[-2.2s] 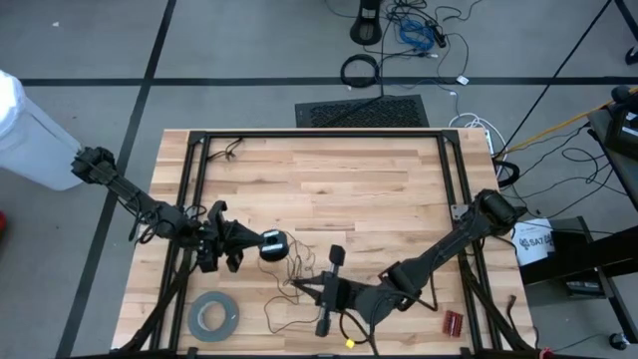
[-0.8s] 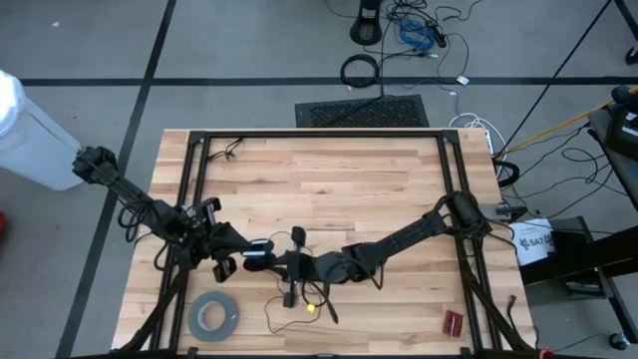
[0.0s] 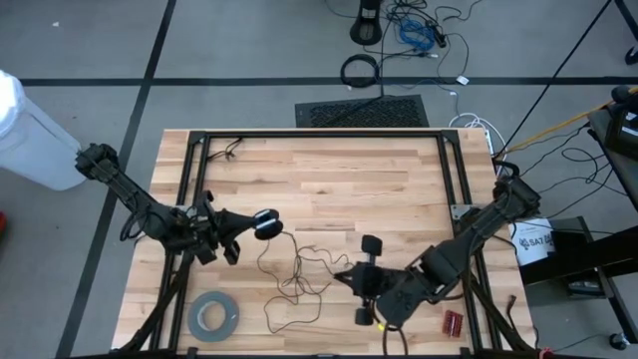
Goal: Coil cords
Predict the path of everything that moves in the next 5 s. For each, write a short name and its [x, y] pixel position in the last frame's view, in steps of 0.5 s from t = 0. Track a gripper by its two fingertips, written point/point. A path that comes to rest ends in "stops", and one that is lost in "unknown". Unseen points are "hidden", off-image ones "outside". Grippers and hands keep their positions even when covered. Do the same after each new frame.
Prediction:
black wire spool: [267, 224] [270, 228] [270, 228] [270, 230] [271, 237] [272, 241] [273, 240] [274, 239] [277, 232] [279, 225] [275, 232]
robot's left gripper: [258, 222]/[258, 222] [261, 227]/[261, 227] [261, 227]/[261, 227] [261, 225]/[261, 225] [262, 237]/[262, 237] [265, 241]/[265, 241] [265, 240]/[265, 240] [266, 239]/[266, 239] [274, 223]/[274, 223] [270, 224]/[270, 224] [264, 230]/[264, 230]
robot's right gripper: [335, 274]/[335, 274] [333, 281]/[335, 272] [293, 257]/[297, 246] [359, 255]/[359, 242] [326, 268]/[329, 256] [297, 256]/[296, 244] [293, 262]/[292, 250] [290, 254]/[290, 253] [274, 267]/[274, 267] [267, 256]/[267, 256] [277, 248]/[277, 248]

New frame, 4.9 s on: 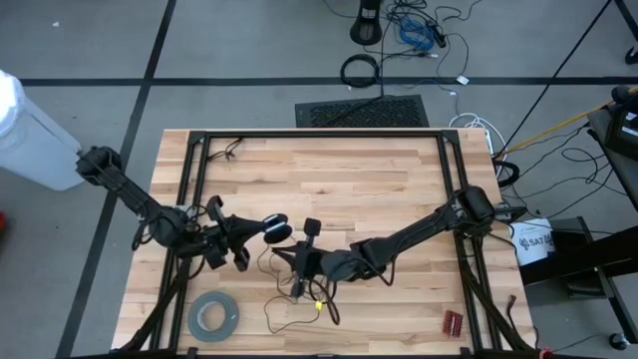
black wire spool: [276, 228] [269, 244] [271, 244] [273, 248] [272, 263] [271, 270] [271, 272] [271, 272] [272, 272] [272, 268] [273, 263]
robot's left gripper: [266, 226]/[266, 227] [259, 240]/[259, 240] [263, 242]/[263, 243] [264, 244]/[264, 244] [263, 258]/[263, 259] [263, 264]/[263, 264] [263, 266]/[263, 267] [263, 267]/[263, 267] [263, 267]/[263, 267] [264, 260]/[264, 266] [264, 251]/[265, 258]
robot's right gripper: [274, 249]/[274, 249] [304, 240]/[304, 240] [331, 264]/[331, 261] [316, 261]/[315, 250] [296, 267]/[295, 257] [288, 266]/[287, 259] [288, 266]/[286, 259] [282, 266]/[280, 260] [279, 263]/[279, 263] [279, 260]/[279, 260] [282, 253]/[282, 253]

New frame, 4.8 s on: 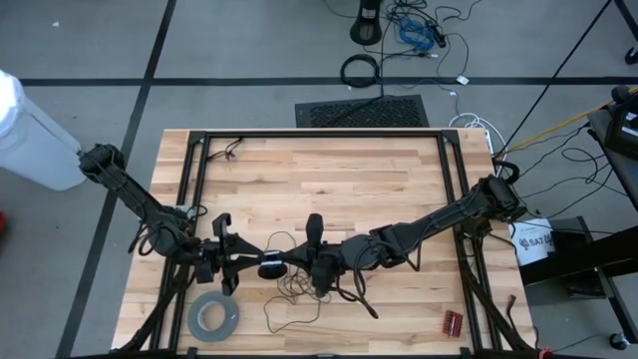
black wire spool: [272, 264] [274, 260] [276, 254] [285, 231] [295, 210] [297, 204] [300, 201] [301, 204] [302, 208] [302, 213] [301, 228]
robot's left gripper: [264, 253]/[265, 261] [264, 250]/[265, 258] [262, 244]/[265, 258] [261, 243]/[263, 258] [283, 240]/[284, 255] [296, 231]/[301, 245] [298, 223]/[303, 236] [301, 226]/[304, 235] [302, 232]/[302, 232] [267, 227]/[267, 227] [248, 215]/[250, 220]
robot's right gripper: [280, 257]/[280, 257] [282, 252]/[282, 252] [284, 250]/[284, 250] [295, 222]/[295, 222] [306, 205]/[307, 205] [308, 199]/[308, 199] [312, 198]/[312, 198] [312, 199]/[312, 199] [312, 201]/[312, 201] [313, 210]/[313, 210] [313, 225]/[313, 225]

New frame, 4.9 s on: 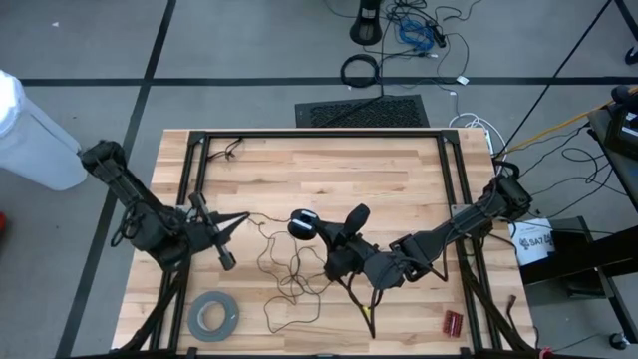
black wire spool: [303, 224] [293, 243] [291, 228] [297, 216] [302, 203] [302, 204] [302, 205] [306, 199] [306, 204] [302, 215] [299, 232]
robot's left gripper: [249, 213]/[251, 215] [249, 223]/[254, 237] [269, 237]/[272, 249] [290, 233]/[292, 246] [303, 218]/[308, 229] [307, 216]/[312, 227] [312, 215]/[316, 224] [312, 236]/[312, 236] [281, 229]/[282, 229] [262, 225]/[269, 239] [271, 234]/[278, 248]
robot's right gripper: [314, 222]/[314, 222] [303, 237]/[303, 237] [301, 221]/[301, 221] [310, 203]/[310, 203] [314, 200]/[314, 200] [314, 201]/[314, 201] [314, 202]/[314, 202] [318, 197]/[318, 197] [318, 202]/[318, 202] [314, 210]/[314, 210] [308, 219]/[308, 219]

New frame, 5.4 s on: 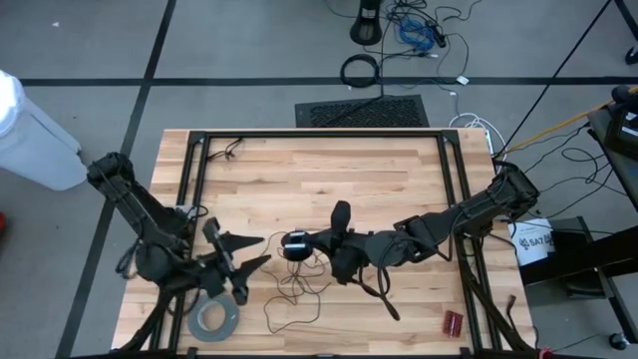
black wire spool: [297, 246] [298, 250] [299, 251] [299, 254] [299, 257] [297, 255] [293, 255] [287, 260] [280, 270] [270, 291] [271, 292]
robot's left gripper: [266, 240]/[273, 256] [280, 244]/[284, 259] [284, 249]/[287, 261] [285, 247]/[287, 260] [288, 245]/[290, 255] [290, 247]/[290, 248] [283, 248]/[283, 248] [275, 260]/[275, 260] [268, 269]/[268, 269] [263, 285]/[263, 285] [263, 286]/[263, 286]
robot's right gripper: [305, 240]/[305, 240] [305, 242]/[305, 242] [307, 243]/[307, 243] [307, 243]/[307, 243] [306, 249]/[306, 249] [306, 249]/[306, 249] [309, 250]/[309, 244] [314, 262]/[313, 254] [305, 259]/[304, 250] [297, 272]/[293, 264] [285, 282]/[281, 275]

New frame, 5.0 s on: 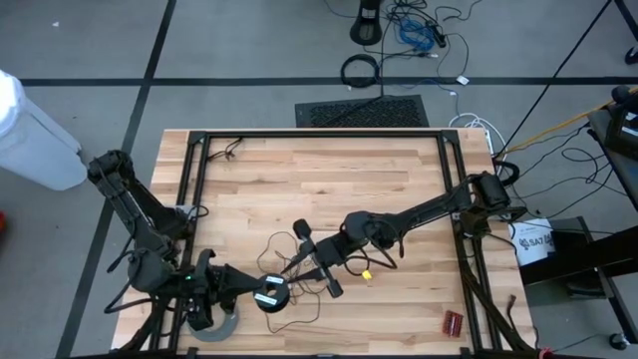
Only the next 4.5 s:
black wire spool: [271, 292] [272, 291] [272, 291] [276, 286] [277, 268] [277, 257] [290, 226] [290, 244] [286, 251] [280, 245]
robot's left gripper: [263, 286]/[263, 286] [264, 285]/[264, 285] [264, 285]/[264, 285] [268, 279]/[268, 279] [269, 265]/[269, 265] [268, 252]/[268, 252] [279, 214]/[279, 214] [282, 239]/[282, 239] [275, 243]/[275, 243] [269, 246]/[269, 246]
robot's right gripper: [285, 282]/[281, 275] [285, 284]/[284, 283] [287, 288]/[281, 277] [285, 285]/[283, 281] [283, 278]/[283, 278] [296, 275]/[296, 275] [283, 274]/[283, 274] [284, 252]/[284, 252] [317, 245]/[317, 245] [340, 249]/[340, 249]

